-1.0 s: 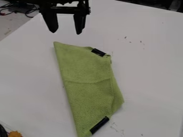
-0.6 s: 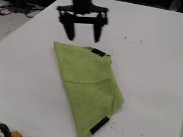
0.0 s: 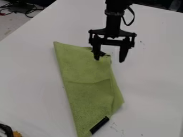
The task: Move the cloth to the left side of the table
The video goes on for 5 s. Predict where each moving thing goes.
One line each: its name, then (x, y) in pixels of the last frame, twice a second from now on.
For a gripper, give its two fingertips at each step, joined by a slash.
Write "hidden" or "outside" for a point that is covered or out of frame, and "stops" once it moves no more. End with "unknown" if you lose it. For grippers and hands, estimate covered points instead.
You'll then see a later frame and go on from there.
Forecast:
green cloth: (89, 83) (89, 83) (89, 83) (89, 83) (89, 83) (88, 83) (87, 83) (85, 83) (90, 82) (101, 78) (95, 79)
black robot gripper: (97, 60)/(121, 62) (98, 66)/(121, 68) (97, 71)/(118, 72) (95, 75)/(115, 76) (92, 76)/(113, 77) (90, 75)/(111, 75) (91, 75)/(109, 75) (96, 76)/(105, 75) (102, 72)/(108, 71) (108, 61)/(114, 61) (89, 56)/(95, 55)

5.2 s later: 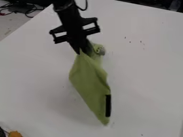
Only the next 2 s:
green cloth: (91, 80) (79, 75) (64, 80) (57, 79) (51, 79)
black robot gripper: (79, 54)/(85, 53) (56, 59)/(62, 58) (43, 63)/(49, 63) (31, 66)/(42, 65) (20, 70)/(35, 68)

